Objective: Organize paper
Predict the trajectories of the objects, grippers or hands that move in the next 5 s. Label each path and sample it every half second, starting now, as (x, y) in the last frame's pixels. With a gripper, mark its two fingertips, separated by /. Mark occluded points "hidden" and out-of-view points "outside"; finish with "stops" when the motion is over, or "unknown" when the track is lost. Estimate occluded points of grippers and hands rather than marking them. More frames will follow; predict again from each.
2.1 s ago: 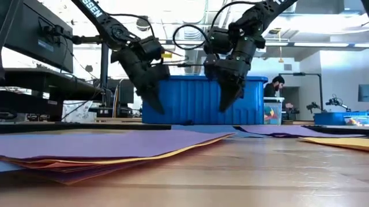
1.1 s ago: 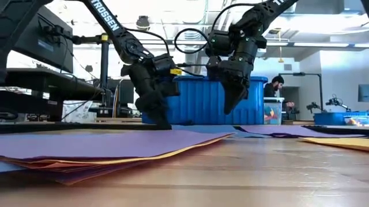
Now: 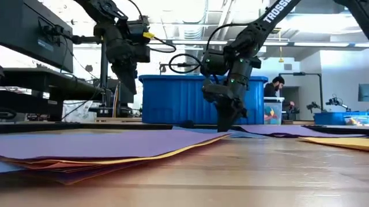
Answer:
yellow paper sheet: (106, 147) (105, 147) (105, 147) (105, 147) (105, 147) (105, 147) (105, 147) (106, 150) (108, 154) stops
orange paper sheet: (107, 150) (106, 151) (106, 151) (106, 151) (106, 151) (106, 151) (106, 151) (108, 154) (110, 158) stops
stack of colored paper: (101, 159) (101, 159) (101, 159) (101, 159) (101, 159) (101, 159) (101, 159) (103, 163) (105, 168) stops
left gripper: (134, 95)/(137, 94) (133, 95)/(135, 94) (133, 95)/(135, 94) (127, 102)/(130, 101) (122, 112)/(125, 111) (128, 118)/(131, 116) (132, 130)/(135, 129) (138, 134)/(141, 132) (145, 135)/(149, 132) (144, 141)/(148, 138) (145, 140)/(150, 137)
right gripper: (219, 133)/(223, 133) (223, 132)/(228, 132) (222, 112)/(225, 112) (225, 106)/(233, 115) (228, 109)/(241, 124) (233, 115)/(243, 130) (234, 116)/(245, 131) (236, 113)/(247, 128) (239, 109)/(249, 125) (247, 121)/(258, 134) (242, 129)/(257, 141)

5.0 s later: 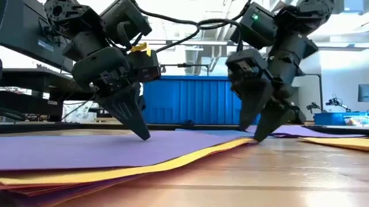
purple paper sheet: (104, 148) (103, 148) (104, 149) (106, 150) (108, 151) (111, 149) (245, 113) (267, 118) (288, 124) (307, 123) (302, 125)
orange paper sheet: (110, 158) (110, 159) (112, 160) (114, 161) (116, 163) (116, 161) stops
stack of colored paper: (105, 168) (105, 168) (108, 169) (112, 170) (115, 171) stops
left gripper: (145, 140)/(150, 137) (146, 140)/(150, 137) (151, 141)/(156, 138) (158, 142)/(163, 139) (165, 143)/(170, 140) (160, 141)/(164, 137) (159, 75)/(161, 73) (146, 84)/(149, 82) (134, 92)/(137, 90) (133, 93)/(136, 91) (136, 91)/(139, 90)
right gripper: (242, 129)/(257, 141) (223, 121)/(238, 136) (220, 119)/(234, 135) (220, 120)/(233, 134) (220, 120)/(233, 133) (231, 126)/(234, 125) (273, 85)/(276, 83) (280, 94)/(283, 92) (287, 103)/(289, 102) (287, 104)/(290, 102) (289, 107)/(291, 106)

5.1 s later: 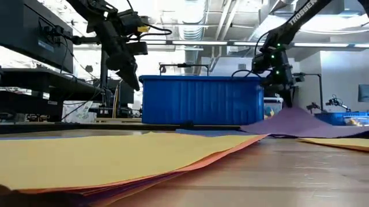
purple paper sheet: (301, 125) (290, 125) (287, 125) (287, 125) (288, 126) (288, 126) (290, 124) (291, 123) (290, 129) stops
left gripper: (137, 91)/(140, 89) (137, 91)/(140, 89) (137, 91)/(140, 89) (137, 91)/(140, 89) (137, 91)/(139, 89) (136, 92)/(139, 90) (136, 92)/(138, 90) (135, 92)/(137, 91) (134, 93)/(137, 91) (135, 93)/(137, 91) (130, 85)/(133, 83)
right gripper: (289, 108)/(292, 106) (288, 109)/(290, 108) (292, 110)/(294, 109) (291, 111)/(293, 109) (293, 113)/(295, 112) (294, 112)/(297, 111) (293, 106)/(296, 105) (295, 105)/(298, 103) (290, 102)/(300, 102) (263, 83)/(272, 86) (225, 83)/(235, 98)

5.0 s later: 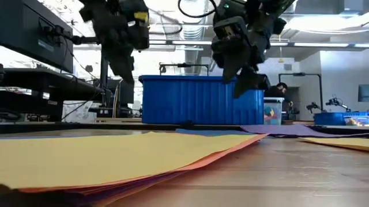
yellow paper sheet: (108, 156) (108, 156) (111, 155) (120, 152) (122, 152) (121, 151) (120, 152) (128, 148) (139, 144) (149, 140) (150, 137)
orange paper sheet: (115, 159) (115, 159) (117, 158) (125, 155) (127, 155) (125, 154) (125, 154) (133, 151) (143, 147) (152, 143) (133, 149)
light blue paper sheet: (81, 159) (81, 159) (84, 158) (95, 156) (96, 156) (93, 156) (94, 155) (94, 154) (94, 154) (94, 153) (98, 152)
stack of colored paper: (115, 170) (115, 170) (118, 169) (128, 164) (130, 164) (126, 165) stops
left gripper: (130, 85)/(133, 83) (108, 101)/(112, 99) (130, 145)/(136, 144) (136, 145)/(142, 143) (138, 145)/(143, 143) stops
right gripper: (225, 83)/(235, 98) (215, 118)/(227, 127) (214, 121)/(225, 131) (213, 128)/(223, 139) (213, 129)/(223, 138) (216, 130)/(225, 134) (204, 114)/(214, 122) (198, 106)/(209, 115) (195, 100)/(207, 108) (191, 94)/(204, 102) (187, 66)/(201, 80)

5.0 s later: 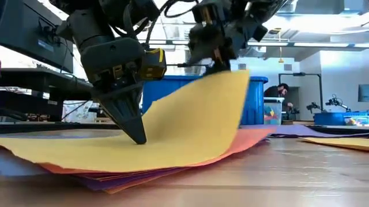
yellow paper sheet: (150, 137) (150, 139) (230, 83) (304, 42) (342, 74) (340, 124) (351, 131) (352, 135) stops
left gripper: (140, 144)/(145, 142) (140, 144)/(145, 142) (123, 91)/(128, 89) (110, 49)/(115, 48) (114, 57)/(118, 55) (113, 63)/(117, 61) (112, 63)/(116, 61) (112, 63)/(116, 61) (112, 63)/(116, 61) (112, 63)/(116, 61) (108, 64)/(112, 63)
right gripper: (187, 66)/(201, 80) (184, 94)/(200, 97) outside outside (354, 59)/(356, 61) (357, 112)/(358, 108) (368, 116)/(368, 113) (368, 121)/(368, 120) (368, 117)/(368, 121) (367, 114)/(368, 119) (359, 126)/(361, 128)

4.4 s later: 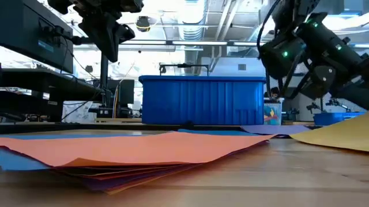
yellow paper sheet: (353, 133) (352, 135) (350, 137) (349, 139) (349, 141) stops
orange paper sheet: (130, 148) (130, 148) (130, 148) (130, 148) (130, 148) (130, 148) (132, 148) (133, 148) (129, 147) (127, 141) (142, 146)
light blue paper sheet: (98, 151) (98, 151) (98, 151) (98, 151) (98, 151) (98, 151) (99, 150) (100, 151) (104, 151) (112, 147) (110, 150)
left gripper: (112, 63)/(116, 61) (109, 64)/(113, 62) (105, 65)/(109, 64) (101, 67)/(105, 65) (115, 65)/(119, 63) (124, 86)/(128, 84) (124, 129)/(129, 127) (123, 144)/(129, 142) stops
right gripper: (368, 111)/(368, 117) (361, 124)/(362, 127) (353, 136)/(356, 136) (345, 149)/(349, 146) (298, 126)/(302, 124) (267, 117)/(277, 120) (260, 125)/(277, 136) (247, 113)/(266, 129) (234, 98)/(252, 117) (222, 108)/(237, 125) (220, 118)/(236, 129)

